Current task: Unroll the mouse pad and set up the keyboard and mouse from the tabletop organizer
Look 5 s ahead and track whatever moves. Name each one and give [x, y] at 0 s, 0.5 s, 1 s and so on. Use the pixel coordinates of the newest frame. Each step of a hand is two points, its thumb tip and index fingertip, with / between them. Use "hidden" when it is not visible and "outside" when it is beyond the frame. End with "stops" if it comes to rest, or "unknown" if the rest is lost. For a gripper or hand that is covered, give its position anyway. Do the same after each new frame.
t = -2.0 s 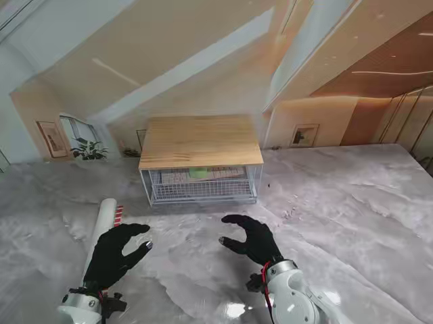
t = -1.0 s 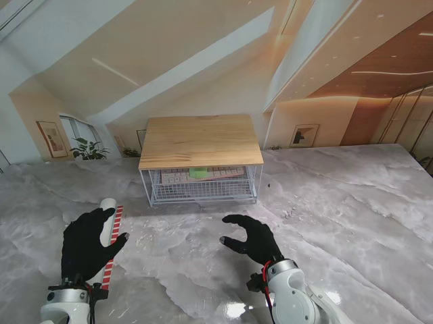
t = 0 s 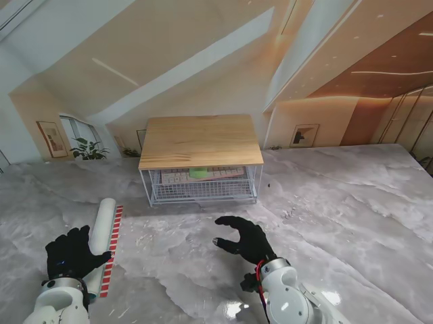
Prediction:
teal striped mouse pad: [102, 248] [102, 247] [103, 246] [104, 242] [114, 243] [127, 241] [152, 243] [165, 245] [173, 246] [176, 246] [183, 248]
left hand: [112, 254]/[87, 226] [111, 254]/[90, 226] [109, 253]/[92, 226] [105, 249]/[93, 228] [110, 246]/[99, 232] [120, 246]/[110, 233] [144, 248]/[134, 234] [156, 250]/[147, 235] [164, 252]/[154, 237] [168, 255]/[159, 240] [173, 263]/[164, 248]
right hand: [214, 241]/[215, 221] [216, 241]/[217, 221] [217, 241]/[218, 221] [219, 240]/[220, 221] [220, 240]/[223, 221] [219, 236]/[223, 221] [204, 232]/[204, 227] [188, 233]/[188, 232] [176, 240]/[184, 237] [177, 245]/[185, 238] [185, 246]/[194, 238]

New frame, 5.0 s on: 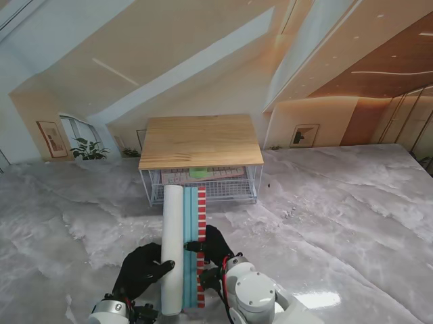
teal striped mouse pad: [183, 248] [194, 252] [202, 258] [205, 260] [207, 262] [211, 261] [215, 261] [216, 261] [216, 263] [212, 263] [212, 261]
left hand: [173, 263]/[164, 248] [173, 265]/[172, 253] [178, 259]/[180, 248] [194, 263]/[199, 253] [194, 270]/[196, 263] [176, 267]/[176, 261] [196, 264]/[200, 258] [206, 266]/[211, 260] [210, 271]/[212, 265] [191, 270]/[195, 265] [172, 254]/[173, 248]
right hand: [185, 246]/[194, 238] [197, 248]/[205, 237] [206, 252]/[212, 238] [208, 253]/[214, 239] [211, 253]/[216, 239] [217, 251]/[222, 238] [221, 251]/[226, 237] [223, 251]/[228, 237] [223, 251]/[228, 238] [228, 250]/[233, 236] [236, 250]/[242, 235]

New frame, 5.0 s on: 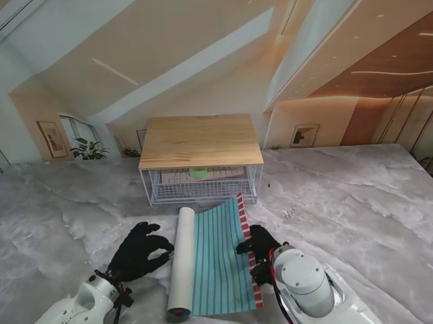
teal striped mouse pad: [212, 261] [214, 261] [213, 261] [206, 261] [201, 261] [204, 261] [226, 261] [250, 259] [263, 256] [271, 256] [271, 254]
left hand: [172, 254]/[173, 248] [209, 267]/[213, 261] [198, 266]/[200, 260] [168, 258]/[168, 252] [142, 242]/[141, 235] [135, 226]/[137, 215] [138, 224]/[139, 213] [139, 225]/[141, 213] stops
right hand: [236, 250]/[242, 235] [239, 249]/[244, 234] [241, 249]/[247, 234] [242, 248]/[248, 234] [244, 247]/[249, 233] [250, 246]/[256, 232] [273, 248]/[279, 234] [296, 243]/[302, 229] [309, 240]/[315, 227] [317, 242]/[322, 229] [311, 232]/[325, 215]

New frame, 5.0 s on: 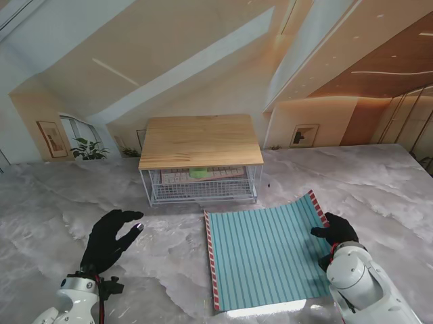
right hand: [311, 232]/[325, 215] [313, 227]/[319, 203] [287, 219]/[289, 191] [244, 222]/[241, 191] [212, 219]/[204, 190] [202, 206]/[196, 178] [201, 199]/[194, 173] [200, 197]/[193, 174] [199, 196]/[192, 178] stops

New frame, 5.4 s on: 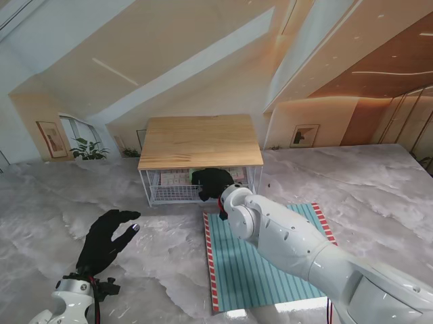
white wire drawer: [201, 175] [201, 177] [200, 179] [200, 181] [200, 183] [200, 185] [199, 187] [198, 189] [198, 192] [198, 196] [198, 199]
pink keyboard: [202, 171] [201, 174] [201, 176] [201, 177] [201, 179] [201, 181] [200, 184] [200, 186] [200, 189] [200, 192] [200, 195]
green and black mouse: [199, 169] [198, 172] [198, 174] [198, 176] [198, 178] [198, 181] [198, 183] [197, 185] [197, 188] [197, 191] [197, 194]
right hand: [199, 194]/[192, 182] [198, 198]/[191, 185] [198, 201]/[190, 189] [197, 203]/[190, 191] [197, 205]/[190, 194] [198, 207]/[190, 197] [196, 209]/[188, 199] [194, 212]/[187, 202] [194, 216]/[187, 207] [195, 220]/[188, 212] [195, 224]/[189, 217]

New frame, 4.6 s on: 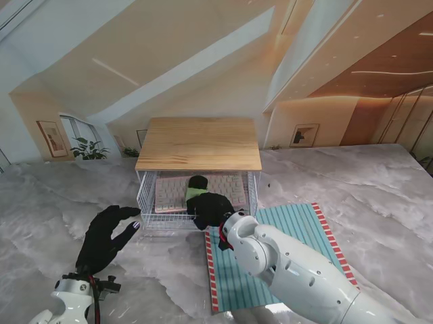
right hand: [195, 221]/[188, 213] [195, 225]/[189, 218] [196, 228]/[189, 222] [196, 229]/[189, 223] [192, 231]/[190, 221] [195, 218]/[188, 206] [196, 205]/[179, 193] [195, 211]/[174, 197] [194, 214]/[176, 198] [194, 215]/[179, 197] [192, 215]/[179, 194]

